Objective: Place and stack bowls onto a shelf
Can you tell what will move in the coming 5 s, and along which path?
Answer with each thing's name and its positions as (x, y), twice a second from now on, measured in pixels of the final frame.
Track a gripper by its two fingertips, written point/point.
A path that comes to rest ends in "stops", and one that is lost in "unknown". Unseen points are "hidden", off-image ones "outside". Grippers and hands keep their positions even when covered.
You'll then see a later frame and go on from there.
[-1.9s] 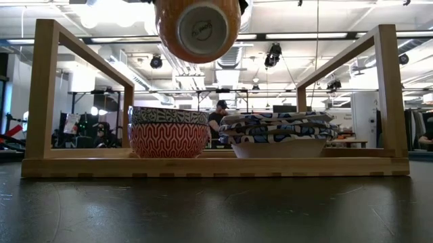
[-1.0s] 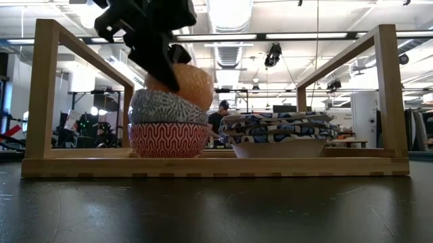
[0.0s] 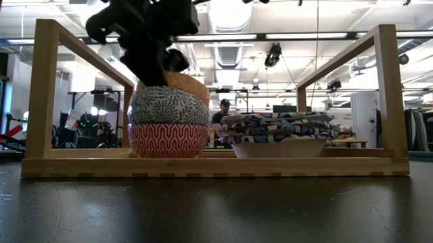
orange patterned bowl: (172, 98) (171, 103) (170, 108) stops
black and white floral bowl: (168, 113) (169, 118) (169, 122) stops
right gripper: outside outside outside outside (322, 29)/(333, 10) (334, 18)/(348, 2) (346, 13)/(364, 0) (349, 14)/(368, 1) stops

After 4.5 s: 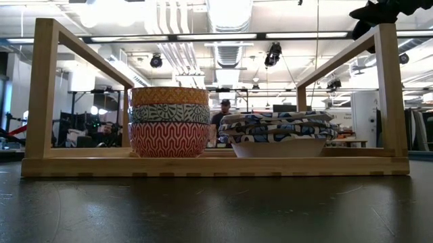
orange patterned bowl: (169, 111) (169, 111) (169, 111) (169, 110) (168, 104) (168, 99) (169, 97) (170, 94) stops
dark blue patterned bowl: hidden hidden hidden (178, 64) (173, 72) (169, 79) (172, 79) (175, 80) (177, 81) (177, 83) (177, 86)
left gripper: outside outside outside (152, 67)/(161, 61) (148, 74)/(157, 68) (145, 78)/(154, 72) (150, 70)/(159, 65) (154, 62)/(163, 58) (151, 56)/(158, 53) (137, 53)/(140, 49) (123, 49)/(122, 46)

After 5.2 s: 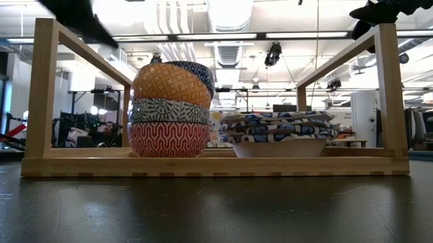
left gripper: (118, 48)/(115, 45) (112, 53)/(111, 49) (109, 55)/(108, 50) (110, 47)/(109, 40) stops
right gripper: (349, 14)/(368, 1) (349, 14)/(368, 1) (349, 14)/(368, 1) (349, 14)/(368, 1) (349, 14)/(368, 1) (353, 15)/(368, 1) (364, 16)/(362, 4) (339, 12)/(346, 3) (340, 15)/(348, 6) (342, 12)/(349, 4) (349, 9)/(351, 4)

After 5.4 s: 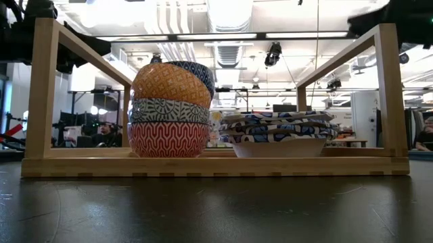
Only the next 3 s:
right gripper: (349, 28)/(348, 20) (346, 35)/(347, 28) (344, 41)/(347, 34) stops

